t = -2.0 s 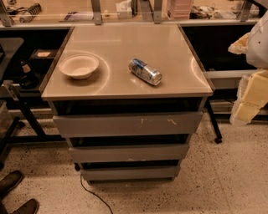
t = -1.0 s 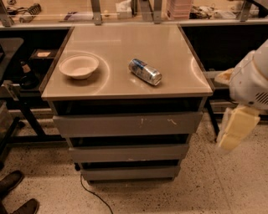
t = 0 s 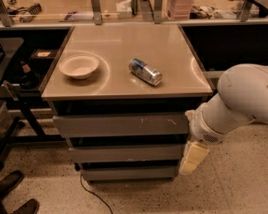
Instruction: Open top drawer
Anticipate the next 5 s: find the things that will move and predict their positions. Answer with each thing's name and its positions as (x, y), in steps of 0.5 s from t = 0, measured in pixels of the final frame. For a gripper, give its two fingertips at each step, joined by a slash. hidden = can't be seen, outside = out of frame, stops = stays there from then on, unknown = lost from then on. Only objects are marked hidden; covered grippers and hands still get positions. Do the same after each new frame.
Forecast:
gray drawer with scratched front: (128, 121) (128, 121) (128, 121) (128, 121) (128, 121) (128, 122) (128, 122) (128, 126) (128, 130) (128, 133) (128, 134)
robot gripper with yellow fingers: (186, 113)/(183, 173) (180, 115)/(173, 169) (176, 114)/(166, 163) (173, 112)/(162, 156) (171, 112)/(159, 154) (169, 112)/(158, 154) (167, 113)/(157, 155) (170, 118)/(160, 162) (177, 123)/(167, 173) (189, 126)/(177, 184) (195, 130)/(182, 191)

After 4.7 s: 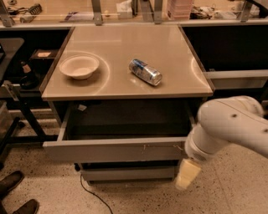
gray drawer with scratched front: (128, 134) (128, 134) (128, 134) (128, 134) (128, 134) (128, 134) (128, 135) (128, 136) (128, 139) (128, 142) (128, 145)
robot gripper with yellow fingers: (193, 127)/(180, 188) (197, 132)/(184, 193) (200, 138)/(188, 198) (182, 132)/(169, 185) (163, 127)/(151, 173) (159, 132)/(149, 177) (158, 136)/(149, 181) (160, 140)/(152, 186) (168, 146)/(160, 195) (176, 152)/(169, 204) (185, 157)/(178, 208)

